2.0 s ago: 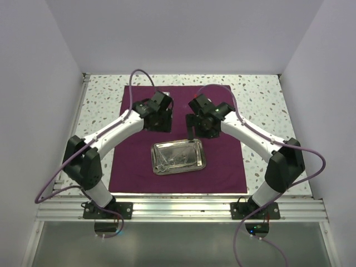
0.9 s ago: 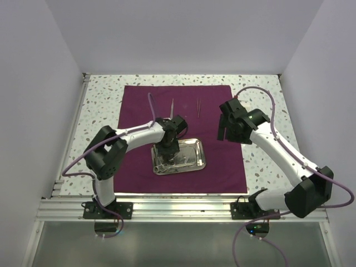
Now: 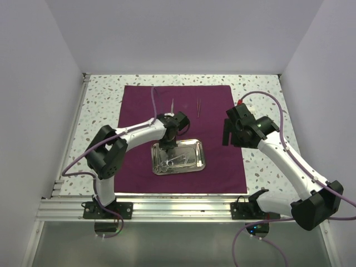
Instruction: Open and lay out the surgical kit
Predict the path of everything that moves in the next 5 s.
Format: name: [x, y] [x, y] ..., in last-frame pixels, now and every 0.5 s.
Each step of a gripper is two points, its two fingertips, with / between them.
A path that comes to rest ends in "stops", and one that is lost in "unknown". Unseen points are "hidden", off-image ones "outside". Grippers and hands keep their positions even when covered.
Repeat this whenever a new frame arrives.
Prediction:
steel scissors: [167, 157] [143, 111] [142, 104] hidden [142, 103] stops
slim ring-handled forceps: [160, 161] [160, 161] [160, 161] [160, 161] [160, 161] [160, 161] [160, 161] [160, 161] [160, 161] [153, 138] [143, 106]
robot's left gripper: [167, 149]/[167, 149] [144, 102]/[144, 102] [140, 95]/[146, 95] [147, 107]/[153, 107] [157, 152]/[161, 152] [158, 154]/[162, 153] [156, 154]/[160, 153] [159, 148]/[161, 147] [164, 144]/[164, 144] [160, 127]/[160, 127] [143, 90]/[143, 90]
robot's right gripper: [227, 143]/[246, 145] [226, 136]/[244, 139] [224, 136]/[243, 139] [224, 139]/[242, 141] [224, 145]/[243, 147] [225, 145]/[244, 147] [225, 146]/[243, 148] [224, 145]/[242, 146] [222, 144]/[241, 145] [222, 143]/[241, 145] [221, 141]/[239, 143]

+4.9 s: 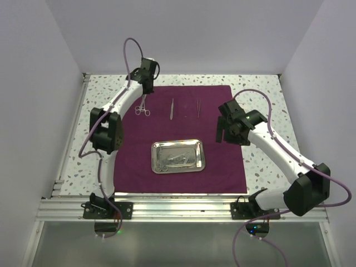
pointed steel tweezers: [199, 155] [199, 155] [199, 155] [199, 155] [199, 155] [199, 154] [199, 153] [195, 142] [194, 115] [200, 109] [200, 108]
robot's left gripper: [144, 91]/[144, 91] [134, 89]/[145, 89] [124, 99]/[135, 98] [120, 116]/[131, 116] [120, 117]/[131, 116] [120, 117]/[130, 117] [120, 118]/[130, 118] [120, 119]/[130, 119] [121, 121]/[130, 121] [127, 124]/[136, 123] [165, 137]/[173, 139]
robot's right gripper: [221, 141]/[239, 143] [222, 142]/[240, 145] [204, 145]/[215, 145] [195, 141]/[201, 141] [197, 143]/[200, 143] [198, 143]/[199, 143] [199, 142]/[199, 142] [197, 131]/[197, 131] [195, 101]/[195, 101] [205, 98]/[205, 98] [207, 101]/[223, 104]

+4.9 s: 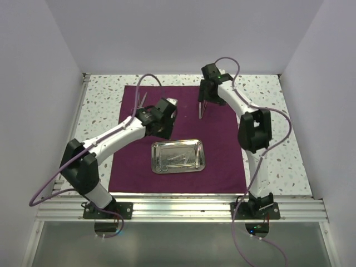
pointed steel tweezers: [197, 156] [197, 156] [197, 156] [194, 153] [184, 128] [168, 101] [172, 103] [184, 105] [192, 108] [196, 109] [196, 109]
robot's left gripper: [160, 134]/[169, 136] [189, 149]/[196, 153] [194, 151]/[200, 153] [198, 151]/[198, 151] [185, 115]/[185, 115] [169, 98]/[169, 98] [167, 99]/[167, 99] [193, 99]/[193, 99] [195, 102]/[203, 100] [181, 130]/[188, 133] [174, 146]/[180, 150]
robot's right gripper: [204, 102]/[220, 104] [226, 116]/[245, 121] [234, 131]/[253, 134] [234, 133]/[253, 136] [234, 131]/[254, 134] [234, 132]/[254, 136] [233, 133]/[252, 137] [234, 133]/[253, 137] [236, 134]/[256, 137] [233, 134]/[253, 137] [232, 135]/[252, 139]

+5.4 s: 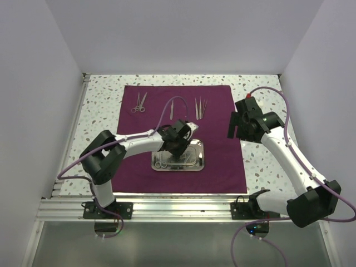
flat steel scalpel handle: [177, 155] [178, 154] [181, 153] [182, 154] [182, 154] [182, 154] [182, 154] [182, 154] [183, 155] [183, 155] [183, 132]
robot's left gripper: [177, 151]/[182, 154] [185, 147]/[188, 149] [194, 146]/[194, 146] [189, 146]/[189, 146] [183, 132]/[183, 132] [178, 144]/[183, 147] [190, 144]/[194, 147] [193, 148]/[197, 151] [195, 145]/[196, 146] [194, 146]/[194, 146] [189, 120]/[189, 120]

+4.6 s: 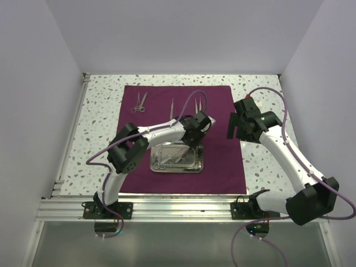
steel scissors: [159, 159] [159, 159] [159, 159] [159, 159] [159, 159] [159, 159] [159, 159] [158, 160] [154, 142] [149, 117] [145, 101]
flat steel scalpel handle: [183, 155] [181, 128] [168, 106] stops
robot's left gripper: [193, 146]/[193, 146] [185, 113]/[185, 113] [172, 96]/[172, 96] [165, 97]/[170, 98] [155, 144]/[161, 146] [158, 146]/[163, 147] [161, 144]/[164, 145] [162, 144]/[162, 144] [163, 124]/[163, 124] [144, 99]/[144, 99] [137, 86]/[145, 86]

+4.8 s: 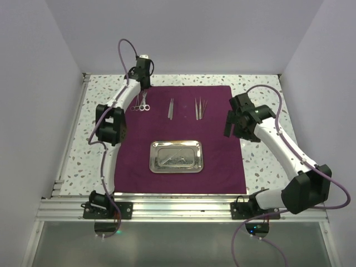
robot's left gripper: [143, 86]/[144, 86] [139, 96]/[147, 96] [180, 147]/[186, 150] [180, 150]/[185, 153] [178, 148]/[183, 151] [178, 143]/[182, 145] [177, 145]/[183, 149] [179, 147]/[185, 151] [174, 150]/[179, 154] [173, 144]/[178, 146] [175, 144]/[176, 145]

